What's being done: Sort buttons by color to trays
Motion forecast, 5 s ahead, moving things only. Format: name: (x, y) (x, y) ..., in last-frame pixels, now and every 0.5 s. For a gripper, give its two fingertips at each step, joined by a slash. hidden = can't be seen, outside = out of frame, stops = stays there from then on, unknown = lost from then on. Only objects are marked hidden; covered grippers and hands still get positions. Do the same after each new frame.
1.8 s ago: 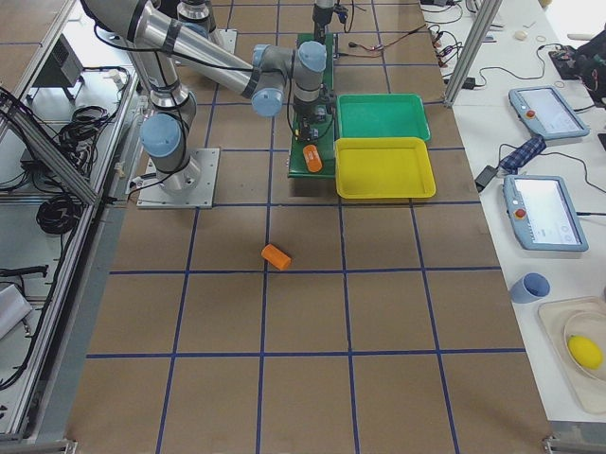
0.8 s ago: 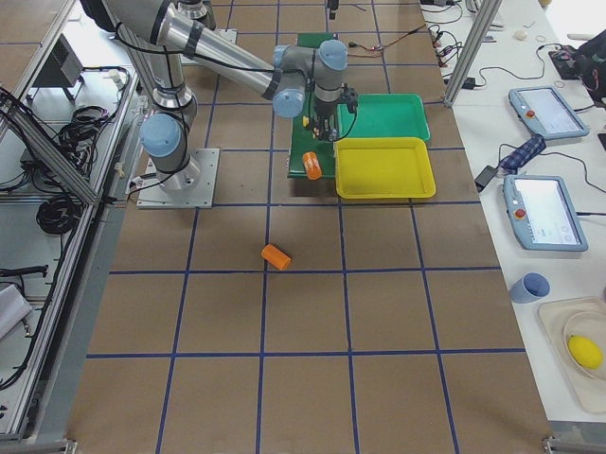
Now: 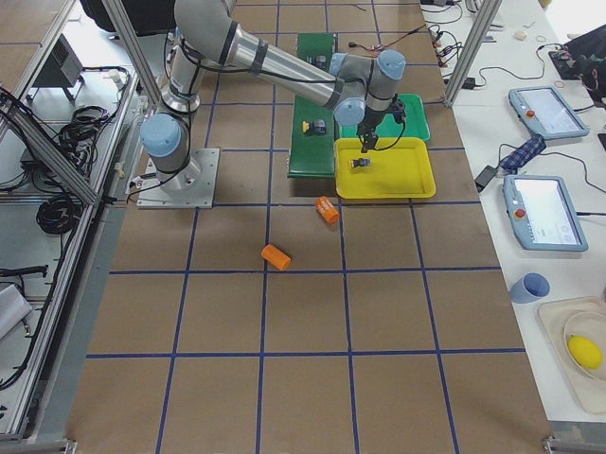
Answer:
yellow push button: (313, 127) (314, 131) (316, 133) (318, 135) (334, 136) (363, 138) (361, 146) (358, 154) stops
robot's right gripper: (359, 136)/(364, 152) (340, 126)/(345, 145) (318, 123)/(321, 141) (315, 133)/(317, 142) (339, 132)/(341, 141) (364, 134)/(367, 143) (356, 125)/(363, 144) (334, 114)/(340, 133) (318, 110)/(322, 127) (306, 111)/(310, 128) (304, 113)/(308, 130)

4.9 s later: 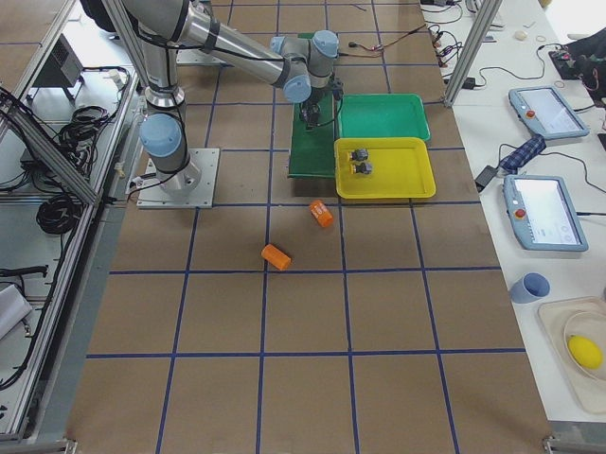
green push button: (310, 115) (325, 114) (341, 112) (357, 111) (357, 115) stops
green push button: hidden hidden hidden (315, 97) (315, 100) (315, 103) (316, 106) (317, 108) (335, 115) (363, 125) (370, 128)
robot's right gripper: (304, 113)/(308, 129) (306, 116)/(310, 129) (320, 116)/(322, 122) (355, 112)/(357, 118) (358, 109)/(363, 122) (331, 101)/(335, 118) (314, 99)/(318, 115) (315, 106)/(317, 115) (335, 111)/(337, 119) (368, 113)/(371, 121) (369, 103)/(374, 121)

